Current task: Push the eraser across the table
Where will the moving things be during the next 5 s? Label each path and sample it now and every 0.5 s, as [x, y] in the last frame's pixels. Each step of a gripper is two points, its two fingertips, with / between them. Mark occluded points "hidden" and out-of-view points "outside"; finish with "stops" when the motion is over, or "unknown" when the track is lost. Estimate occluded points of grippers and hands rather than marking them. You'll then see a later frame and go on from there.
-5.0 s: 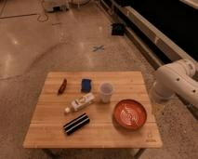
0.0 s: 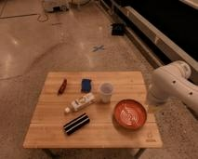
robot's right gripper: [148, 115]/[143, 101] [144, 113]/[140, 100] [142, 114]/[138, 101] [139, 115]/[136, 101] [139, 115]/[135, 102] [135, 116]/[131, 103] [137, 117]/[132, 104] [138, 117]/[133, 104] [137, 119]/[132, 106] [133, 124]/[124, 101] [114, 125]/[104, 103]

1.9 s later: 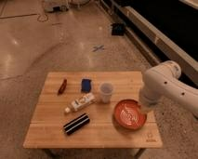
robot's right gripper: [141, 115]/[136, 102] [133, 116]/[130, 103] [138, 117]/[134, 103] [137, 117]/[133, 104] [137, 120]/[132, 106] [137, 123]/[128, 102] [117, 125]/[108, 103] [102, 123]/[95, 110] [91, 118]/[90, 117] [88, 116]/[87, 115] [88, 116]/[87, 115]

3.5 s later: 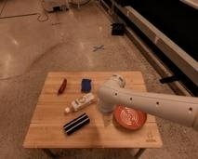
black eraser with white stripes: [77, 124] [76, 124] [75, 125] [74, 125] [73, 125] [73, 126] [72, 126] [71, 126] stops
robot's right gripper: [102, 123]/[95, 110] [91, 118]/[90, 117] [88, 116]/[87, 115] [88, 116]/[87, 115] [87, 117]/[87, 116] [89, 121]/[84, 115] [90, 124]/[84, 118] [91, 124]/[85, 118] [89, 125]/[84, 119] [93, 127]/[87, 121] [84, 125]/[82, 123]

